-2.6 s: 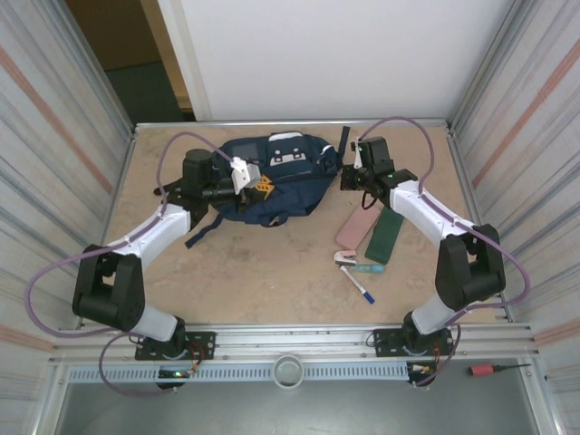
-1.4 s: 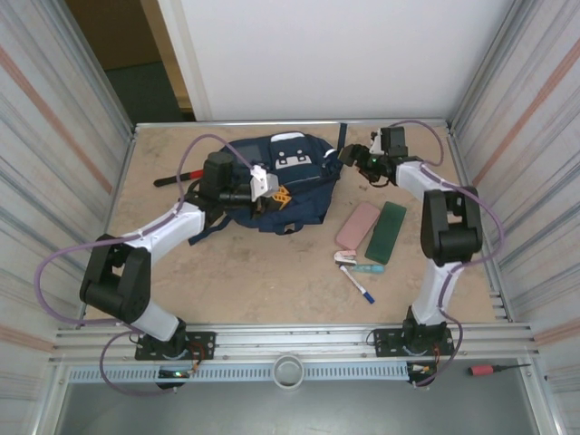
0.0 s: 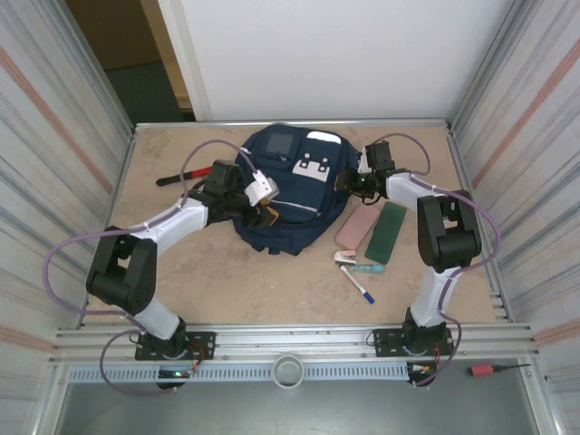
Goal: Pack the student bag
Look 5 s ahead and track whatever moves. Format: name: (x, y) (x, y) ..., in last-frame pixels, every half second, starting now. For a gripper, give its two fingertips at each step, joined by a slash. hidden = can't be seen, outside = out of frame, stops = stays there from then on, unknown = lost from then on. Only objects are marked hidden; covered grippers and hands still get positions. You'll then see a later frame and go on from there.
navy blue backpack: (295, 188) (293, 188) (295, 188) (295, 187) (309, 174) (310, 168) (305, 168) (303, 168) stops
ratchet with red handle: hidden hidden hidden hidden (227, 195) hidden hidden hidden (227, 179) stops
left gripper: (278, 215)/(272, 224) (276, 203)/(273, 216) (293, 211)/(287, 226) (285, 231)/(283, 243) (281, 196)/(280, 207) (280, 177)/(279, 189) (291, 177)/(288, 189) (315, 187)/(310, 198) (339, 198)/(333, 208) (338, 195)/(331, 204) (335, 188)/(328, 199)
right gripper: (338, 178)/(335, 189) (330, 179)/(328, 193) (355, 160)/(353, 171) (356, 170)/(354, 177) (363, 167)/(360, 176) (358, 169)/(355, 180) (352, 174)/(349, 185) (354, 179)/(352, 188) (357, 183)/(355, 190) stops

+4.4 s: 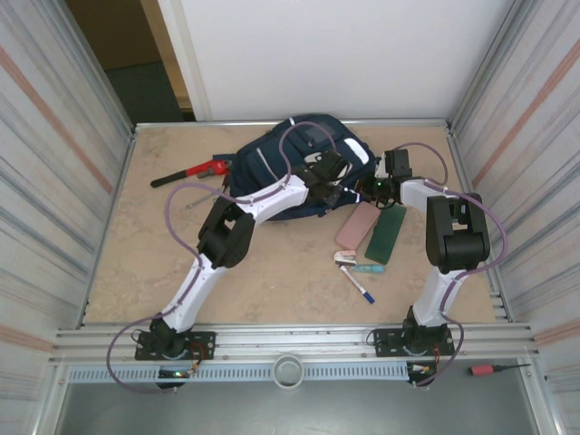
ratchet with red handle: (227, 179) (226, 180) (217, 181) (213, 182) stops
left gripper: (338, 197)/(331, 206) (338, 188)/(331, 199) (325, 187)/(319, 197) (325, 190)/(318, 200) (325, 193)/(318, 203) (322, 197)/(315, 205) (321, 198)/(314, 206) (322, 197)/(314, 205) (319, 193)/(312, 202) (306, 196)/(300, 205) (291, 202)/(285, 211)
right gripper: (357, 183)/(355, 190) (357, 183)/(354, 190) (349, 183)/(347, 191) (344, 185)/(342, 193) stops

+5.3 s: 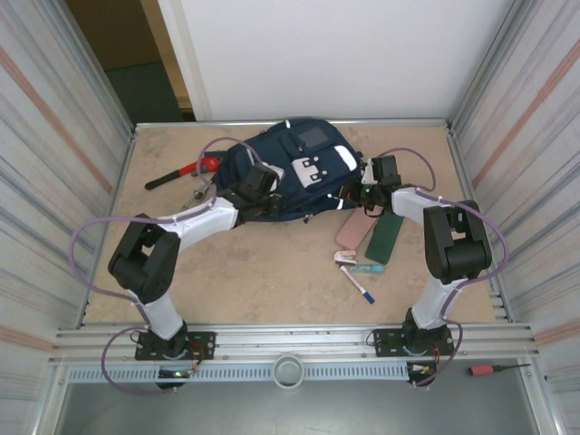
left gripper: (282, 205)/(276, 214) (283, 209)/(277, 218) (311, 212)/(305, 221) (304, 217)/(298, 224) (301, 215)/(294, 224) (298, 214)/(291, 224) (279, 208)/(273, 217) (299, 216)/(292, 227) (304, 218)/(298, 226) stops

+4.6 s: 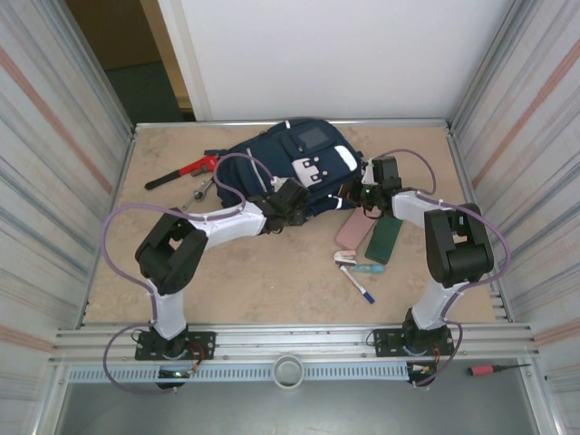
left gripper: (305, 217)/(300, 223) (302, 219)/(297, 224) (299, 220)/(294, 225) (296, 221)/(292, 226) (295, 221)/(291, 226) (292, 218)/(288, 224) (286, 211)/(283, 218) (280, 204)/(278, 213) stops
right gripper: (342, 187)/(339, 195) (341, 187)/(339, 195) (341, 187)/(338, 195) (341, 187)/(338, 195) (341, 187)/(339, 195) (343, 185)/(340, 193) (345, 180)/(342, 190) (347, 176)/(345, 186) (329, 186)/(326, 198) (296, 203)/(293, 214) (293, 201)/(290, 210)

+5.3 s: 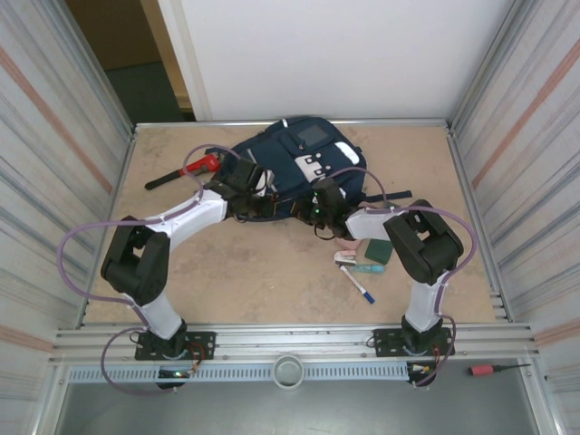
navy blue backpack: (295, 169) (295, 169) (301, 171) (307, 172) (309, 173) stops
right gripper: (295, 204)/(291, 213) (299, 202)/(296, 213) (315, 197)/(312, 207) (331, 192)/(328, 202) (334, 193)/(332, 202) (331, 197)/(329, 207) (331, 198)/(329, 208) (328, 202)/(324, 214) (317, 202)/(315, 213) (333, 193)/(330, 203) (348, 185)/(345, 194)

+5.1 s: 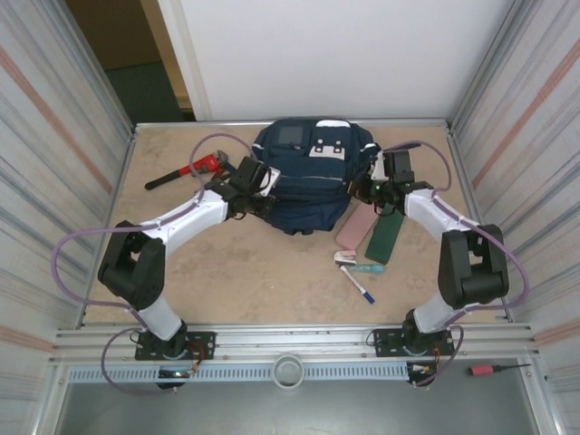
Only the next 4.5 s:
navy blue backpack: (312, 173) (309, 174) (309, 174) (308, 173) (313, 174) (318, 175) (322, 176) stops
left gripper: (273, 208)/(267, 216) (286, 213)/(280, 221) (286, 213)/(280, 221) (286, 213)/(280, 221) (279, 201)/(274, 209) (272, 188)/(267, 197) (271, 183)/(266, 191) (279, 182)/(274, 191) (308, 194)/(300, 204) (329, 200)/(320, 209)
right gripper: (351, 183)/(348, 192) (349, 185)/(345, 197) (325, 202)/(322, 215) (336, 199)/(333, 209) (350, 193)/(347, 203) (364, 188)/(361, 198) (365, 189)/(362, 199) (365, 190)/(362, 201) stops

